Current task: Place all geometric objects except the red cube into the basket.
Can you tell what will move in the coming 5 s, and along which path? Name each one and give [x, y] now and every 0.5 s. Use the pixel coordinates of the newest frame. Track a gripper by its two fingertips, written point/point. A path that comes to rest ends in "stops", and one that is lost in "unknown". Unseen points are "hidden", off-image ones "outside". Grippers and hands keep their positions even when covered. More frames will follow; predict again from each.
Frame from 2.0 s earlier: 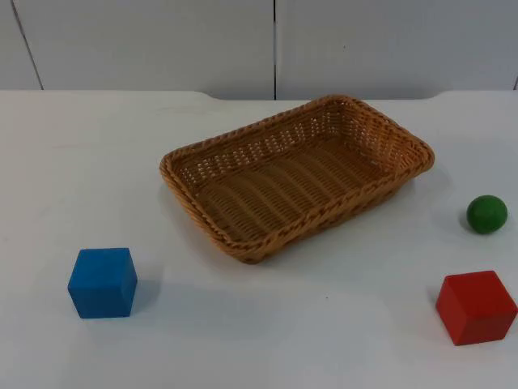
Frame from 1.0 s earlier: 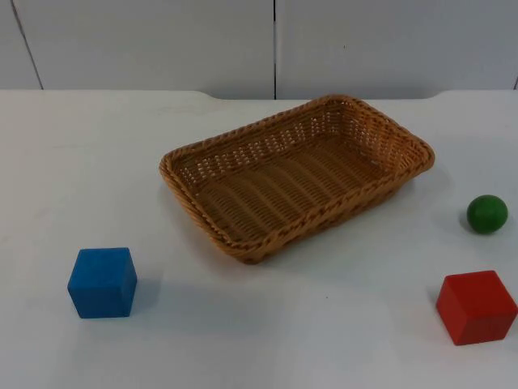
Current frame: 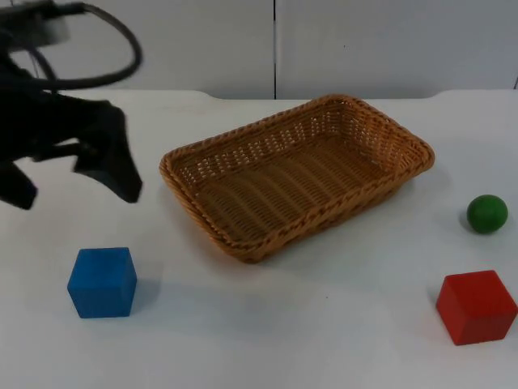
blue cube: [103, 283] [103, 283] [102, 283] [102, 256] [131, 139] [231, 127] [248, 160] [265, 192] stops
robot's left gripper: [43, 202]/[125, 197] [62, 248]/[139, 252] [72, 284]/[144, 286] [85, 272]/[126, 274] [112, 122]/[152, 127] [227, 133]/[260, 141] [247, 186]/[278, 196] [242, 140]/[303, 152] [104, 88]/[177, 91] outside outside

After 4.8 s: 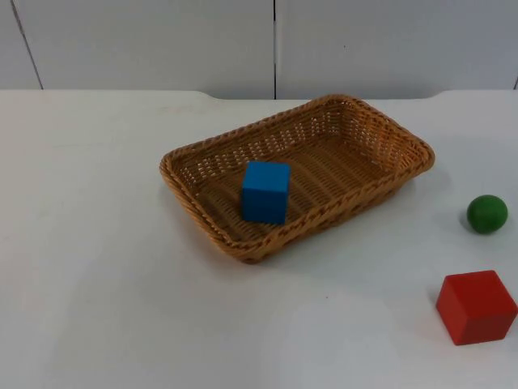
green ball: [486, 214] [486, 214] [486, 214] [486, 214] [488, 198] [491, 160] [495, 121] [444, 101] [365, 115] [367, 142] [370, 168]
robot's right gripper: outside outside outside outside [479, 213]/outside [478, 221]/[513, 208] [498, 179]/outside [410, 73]/[439, 61] [336, 130]/[361, 120] [322, 150]/[364, 136] outside

